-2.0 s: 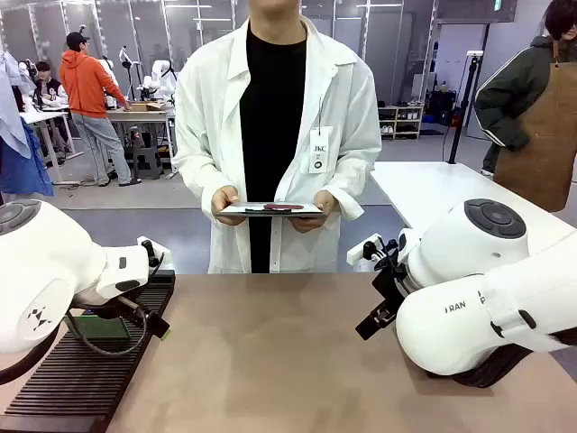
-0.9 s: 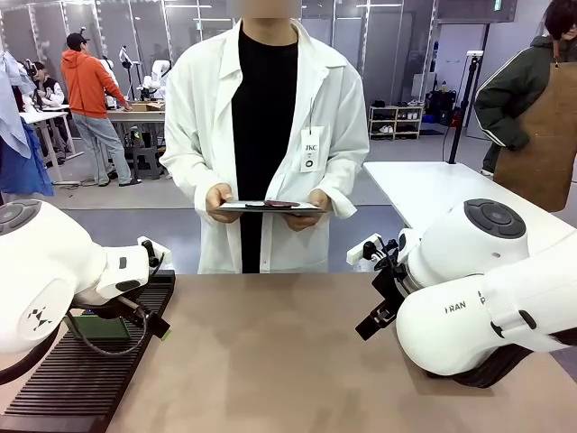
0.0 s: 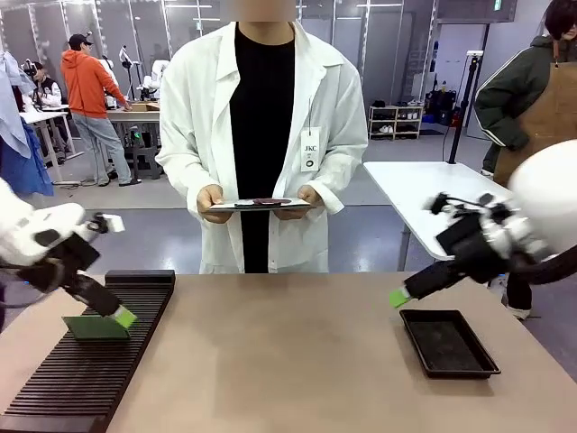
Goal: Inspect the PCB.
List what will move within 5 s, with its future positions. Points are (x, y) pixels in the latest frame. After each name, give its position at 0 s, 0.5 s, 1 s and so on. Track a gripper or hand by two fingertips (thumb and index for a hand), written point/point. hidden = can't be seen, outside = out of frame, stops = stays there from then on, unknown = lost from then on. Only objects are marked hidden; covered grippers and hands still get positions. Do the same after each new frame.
clipboard with paper: (259, 205) (272, 204) stops
dark red pen: (272, 201) (283, 198) (286, 200) stops
hand on the left: (218, 201)/(225, 213) (226, 199)/(234, 211) (230, 200)/(235, 212) (230, 200)/(236, 213) (230, 200)/(236, 214) (233, 200)/(238, 213) stops
hand on the right: (301, 196)/(286, 212) (306, 196)/(290, 210) (304, 198)/(292, 212) (303, 199)/(293, 214) stops
robot's left gripper: (135, 325)/(115, 311) (70, 295)/(65, 306) outside outside outside outside (44, 287)/(30, 268) (60, 309)/(59, 276) (59, 307)/(58, 275) (57, 318)/(71, 281) (61, 319)/(79, 281)
robot's right gripper: (411, 296)/(386, 304) (464, 293)/(463, 281) (552, 307)/(566, 284) (560, 308)/(575, 285) (567, 311)/outside stops

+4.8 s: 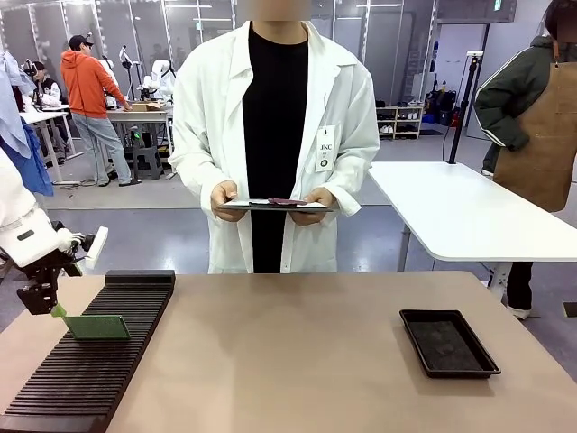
green circuit board: (96, 327) (96, 327) (96, 327) (96, 327) (98, 326) (94, 318) (82, 292) (82, 287) (93, 282) (131, 259) (175, 232)
robot's left gripper: (60, 314)/(77, 277) (68, 329)/(88, 293) (73, 342)/(93, 307) (86, 330)/(87, 328) (83, 333)/(86, 328) (81, 330)/(82, 329) (63, 306)/(63, 305) (72, 308)/(72, 308) (78, 309)/(79, 308) (130, 259)/(130, 260) (182, 227)/(182, 228)

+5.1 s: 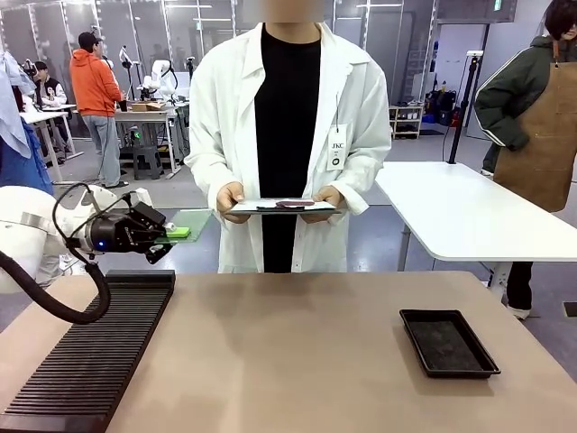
green circuit board: (184, 226) (187, 230) (188, 230) (188, 230) (188, 230) (188, 230) (188, 230) (188, 230) (193, 225) (216, 187) (261, 170)
clipboard with paper: (282, 207) (291, 208) (300, 206) (310, 207) (311, 209) (308, 207) (304, 206) (300, 207) (298, 207) (301, 213) (302, 205)
dark red pen: (295, 204) (303, 209) (314, 206) (324, 205) (325, 205) (324, 202) (320, 201) (315, 205) (313, 207) (315, 215) (314, 205)
hand on the left: (239, 199)/(243, 216) (232, 199)/(238, 214) (223, 203)/(242, 213) (208, 203)/(228, 213) (193, 210)/(201, 219) (186, 217)/(194, 221) (187, 218)/(197, 219) (188, 218)/(197, 220) (193, 213)/(202, 215) (221, 176)/(213, 189) (252, 162)/(251, 173)
hand on the right: (316, 198)/(308, 216) (322, 200)/(319, 216) (331, 198)/(328, 214) (340, 198)/(333, 217) (339, 196)/(332, 216) (333, 193)/(325, 215) (327, 193)/(319, 215) (326, 196)/(318, 217) (331, 199)/(325, 217) (334, 202)/(331, 217) (334, 197)/(327, 214)
robot's left gripper: (188, 231)/(188, 232) (193, 237)/(194, 238) (194, 238)/(194, 239) (194, 238)/(194, 239) (194, 238)/(194, 239) (194, 238)/(194, 239) (194, 238)/(194, 239) (193, 237)/(194, 240) (180, 217)/(188, 253) (167, 216)/(174, 249) (164, 213)/(173, 251)

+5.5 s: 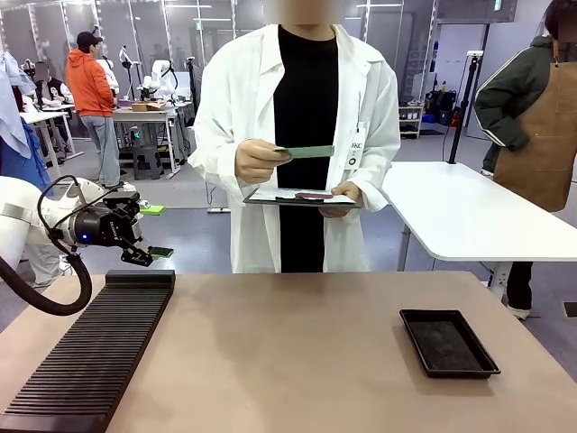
green circuit board: (305, 152) (308, 158) (305, 154) (303, 156) (307, 155) (318, 143) (351, 138) (410, 173) (444, 206) (433, 216) (415, 218)
clipboard with paper: (302, 197) (304, 201) (304, 202) (304, 202) (307, 204) (323, 208) (352, 213) (366, 220) (363, 228) stops
dark red pen: (314, 196) (317, 201) (317, 202) (317, 203) (322, 205) (340, 209) (371, 214) (388, 219) (389, 227) (383, 232) (377, 230)
hand on the left: (284, 149)/(289, 157) (279, 149)/(291, 153) (288, 125)/(288, 143) (285, 145)/(290, 156) (286, 149)/(293, 158) (299, 149)/(307, 157) (332, 151)/(340, 160) (388, 173)/(389, 184) (419, 199)/(415, 211) (408, 210)/(406, 221) (393, 212)/(391, 224)
hand on the right: (334, 191)/(323, 210) (336, 193)/(327, 214) (336, 194)/(327, 215) (336, 194)/(327, 215) (339, 196)/(331, 215) (351, 198)/(346, 215) (371, 200)/(368, 215) (381, 204)/(376, 219) (376, 210)/(370, 225) (371, 212)/(364, 229) (376, 210)/(368, 228)
robot's left gripper: (164, 213)/(173, 251) (164, 213)/(173, 251) (164, 214)/(172, 251) (82, 223)/(93, 264) outside/(1, 319) outside stops

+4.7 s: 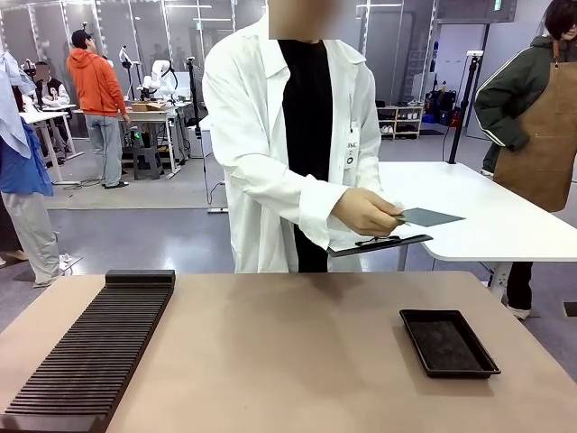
green circuit board: (426, 217) (408, 219) (405, 219) (406, 218) (401, 219) (395, 219) stops
dark red pen: (379, 232) (376, 230) (376, 229) (377, 228) (375, 228) (371, 226) (369, 226) (367, 225) stops
hand on the left: (401, 211)/(399, 223) (388, 212)/(385, 224) (387, 212)/(383, 224) (389, 211)/(385, 224) (384, 211)/(381, 224) (378, 210)/(375, 224) (376, 209)/(373, 224) (374, 209)/(370, 224) (374, 208)/(370, 224) (374, 208)/(370, 224) (361, 201)/(366, 227)
robot's right gripper: (566, 311)/outside (556, 281)/(569, 238) (487, 240)/(490, 185) (434, 237)/(433, 185) (406, 238)/(405, 195) (392, 229)/(391, 203) (388, 220)/(388, 217) stops

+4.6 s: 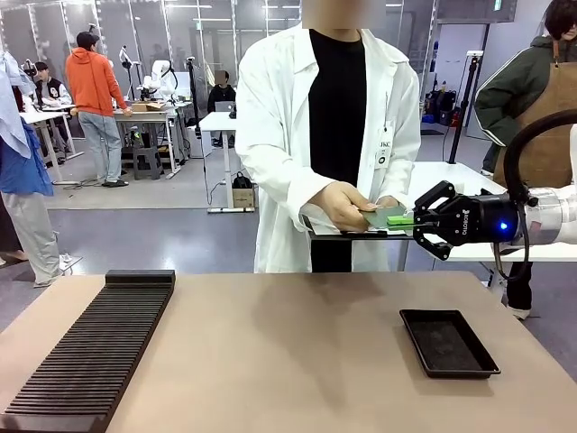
green circuit board: (390, 218) (390, 218) (390, 218) (390, 218) (405, 222) (434, 241) (443, 270) (437, 300) (435, 317) (435, 323) (438, 331)
clipboard with paper: (355, 226) (351, 223) (348, 221) (345, 221) (339, 221) (308, 209) (294, 200) (299, 199) (307, 190) (301, 194) (302, 198)
dark red pen: (365, 225) (363, 224) (361, 223) (359, 223) (354, 224) (323, 207) (295, 183) (279, 161) (308, 162) (289, 165) (283, 168)
hand on the left: (374, 208)/(370, 224) (358, 199)/(365, 228) (342, 190)/(360, 231) (325, 184)/(350, 233) (300, 192)/(311, 222) (289, 195)/(298, 202) (286, 180)/(295, 182) (279, 158)/(282, 163) (307, 163)/(312, 168) (288, 164)/(292, 169) (283, 166)/(287, 172)
hand on the right: (379, 205)/(371, 223) (374, 205)/(368, 222) (369, 205)/(366, 221) (365, 205)/(364, 220) (361, 207)/(360, 221) (338, 198)/(333, 212) (329, 191)/(320, 204) (335, 190)/(324, 201) (340, 183)/(320, 195) (329, 185)/(313, 198) (327, 187)/(314, 201)
robot's right gripper: (388, 223)/(388, 222) (388, 223)/(388, 222) (388, 223)/(388, 222) (388, 223)/(388, 222) (395, 226)/(395, 225) (442, 250)/(442, 248) (439, 289)/(438, 288) (436, 312)/(435, 311) (433, 329)/(432, 328) (439, 340)/(432, 333) (450, 342)/(426, 320)

